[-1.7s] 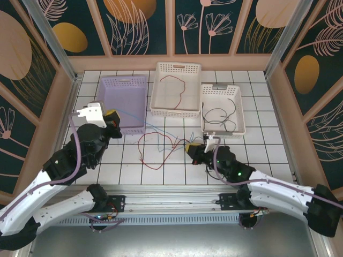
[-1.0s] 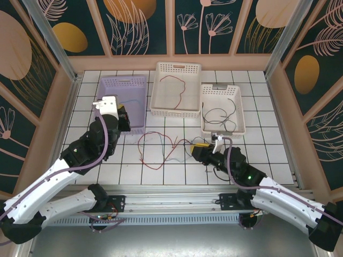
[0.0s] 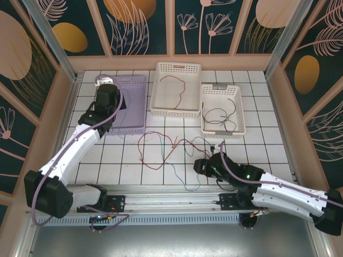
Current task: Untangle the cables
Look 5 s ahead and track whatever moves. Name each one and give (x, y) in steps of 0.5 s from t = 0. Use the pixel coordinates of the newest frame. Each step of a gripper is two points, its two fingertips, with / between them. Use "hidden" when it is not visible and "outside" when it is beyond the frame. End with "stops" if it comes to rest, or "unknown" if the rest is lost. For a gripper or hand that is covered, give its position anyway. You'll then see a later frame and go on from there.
blue cable: (124, 114) (125, 110) (125, 107) stops
blue cable: (176, 165) (176, 165) (176, 165) (172, 159) (155, 133) (137, 107) (132, 80) (132, 71) (124, 74) (116, 85) (115, 100)
robot's left gripper: (114, 94)/(114, 94) (117, 95)/(117, 95) (118, 95)/(118, 95) (114, 93)/(124, 89) (101, 85)/(119, 76) (88, 105)/(106, 95) (79, 106)/(96, 93) stops
robot's right gripper: (195, 164)/(204, 165) (195, 181)/(205, 183) (193, 179)/(197, 180) (193, 173)/(193, 173) (179, 134)/(179, 134) (144, 78)/(144, 77) (137, 44)/(137, 44) (127, 52)/(127, 52) (117, 54)/(117, 54) (112, 57)/(113, 57) (113, 80)/(113, 80)

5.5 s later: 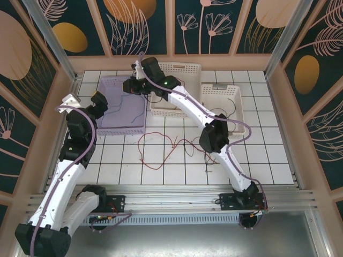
robot's left gripper: (78, 106)/(95, 93) (78, 106)/(96, 93) (90, 105)/(107, 95) (126, 110)/(144, 105) (146, 126)/(164, 126) (158, 140)/(176, 143) (167, 144)/(175, 146) (173, 140)/(173, 140) (170, 112)/(170, 112) (177, 91)/(177, 91) (185, 76)/(185, 76)
robot's right gripper: (123, 89)/(124, 89) (126, 97)/(129, 98) (138, 98)/(148, 95) (182, 130)/(194, 127) (190, 146)/(203, 146) (194, 147)/(206, 146) (196, 148)/(207, 147) (196, 149)/(207, 149) (196, 150)/(207, 149) (197, 149)/(207, 148) (200, 148)/(209, 147)

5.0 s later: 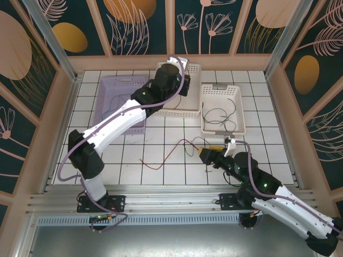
red cable: (177, 154) (177, 154) (177, 154) (177, 154) (177, 154) (177, 154) (177, 154) (177, 154) (177, 153) (174, 152) (166, 152)
thin black cable: (199, 150) (199, 150) (199, 150) (199, 150) (199, 150) (199, 150) (199, 150) (199, 150) (199, 149) (196, 140) (187, 121)
robot's left gripper: (185, 76)/(186, 76) (188, 82)/(188, 82) (189, 90)/(189, 90) (183, 93)/(185, 94) (180, 91)/(188, 93) (166, 84)/(182, 88) (134, 111)/(154, 116) (130, 117)/(150, 121) (130, 117)/(150, 122) stops
robot's right gripper: (200, 148)/(209, 147) (200, 148)/(211, 147) (199, 148)/(212, 147) (199, 148)/(212, 147) (199, 149)/(212, 148) (195, 153)/(208, 153) (192, 153)/(203, 153) (191, 151)/(195, 151) (191, 146)/(192, 146) (191, 123)/(192, 123) (192, 103)/(192, 103)

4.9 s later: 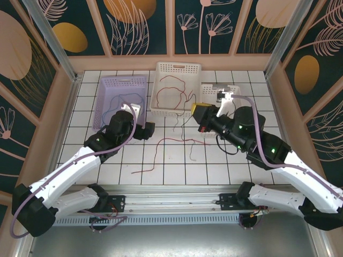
red cable: (165, 150) (170, 152) (173, 151) (174, 148) (172, 143) (169, 143) (166, 139) (158, 137) (150, 134) (146, 128) (146, 127)
thin black cable: (186, 124) (184, 115) (184, 113) (182, 113) (180, 111) (181, 110) (190, 106) (227, 99) (245, 94) (235, 84) (229, 100)
robot's left gripper: (131, 118)/(151, 123) (148, 126)/(164, 135) (165, 141)/(176, 152) (172, 142)/(184, 152) (175, 144)/(187, 153) (179, 145)/(179, 145) (172, 140)/(172, 140) (159, 143)/(159, 143) (153, 137)/(153, 137) (146, 133)/(146, 133) (146, 132)/(146, 132)
robot's right gripper: (193, 106)/(193, 105) (187, 100)/(187, 100) (187, 99)/(187, 99) (183, 100)/(183, 100) (183, 99)/(183, 99) (183, 99)/(184, 99) (214, 89)/(214, 89) (255, 83)/(255, 84) (256, 79)/(256, 79) (248, 69)/(249, 69) (237, 83)/(237, 83)

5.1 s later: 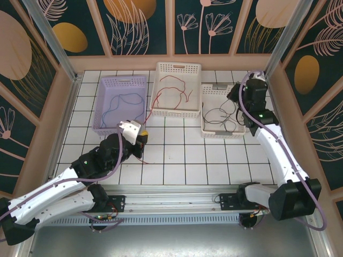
red cable: (146, 127) (146, 127) (147, 127) (147, 127) (147, 127) (147, 127) (148, 127) (161, 105) (174, 84) (176, 78) (174, 76)
thin black cable: (228, 104) (232, 96) (238, 90) (240, 90) (232, 93) (225, 104) (218, 112) (217, 114) stops
robot's left gripper: (146, 132)/(146, 132) (147, 132)/(147, 132) (147, 132)/(147, 132) (148, 132)/(148, 132) (148, 133)/(148, 133) (149, 133)/(149, 133) (150, 131)/(150, 131) (162, 104)/(162, 104) (179, 85)/(179, 85) (179, 53)/(179, 53) (180, 67)/(180, 67)
robot's right gripper: (237, 87)/(237, 87) (247, 66)/(247, 66) (243, 73)/(243, 73) (256, 59)/(256, 59) (249, 61)/(249, 61) (233, 82)/(234, 82) (225, 103)/(225, 103) (224, 112)/(226, 114) (227, 111)/(233, 116) (238, 103)/(248, 110) (242, 115)/(253, 120)

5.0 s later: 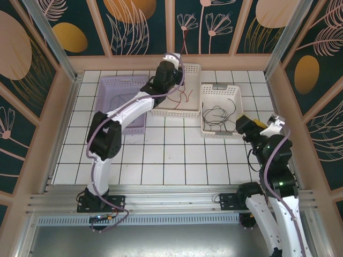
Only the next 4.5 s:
red cable: (174, 76) (175, 82) (175, 89) (175, 95) stops
robot's left gripper: (180, 67)/(180, 67) (180, 89)/(180, 89) (182, 97)/(182, 97) (181, 96)/(183, 97) (173, 90)/(186, 92) (160, 76)/(178, 77) (125, 97)/(146, 97) (107, 117)/(128, 114) (99, 127)/(119, 122) (88, 127)/(107, 120)
robot's right gripper: (242, 114)/(253, 120) (234, 123)/(246, 128) (233, 124)/(244, 129) (233, 124)/(244, 129) (232, 124)/(243, 129) (230, 122)/(245, 130) (237, 106)/(255, 116) (233, 113)/(253, 118) (233, 114)/(252, 118) (235, 116)/(253, 120)

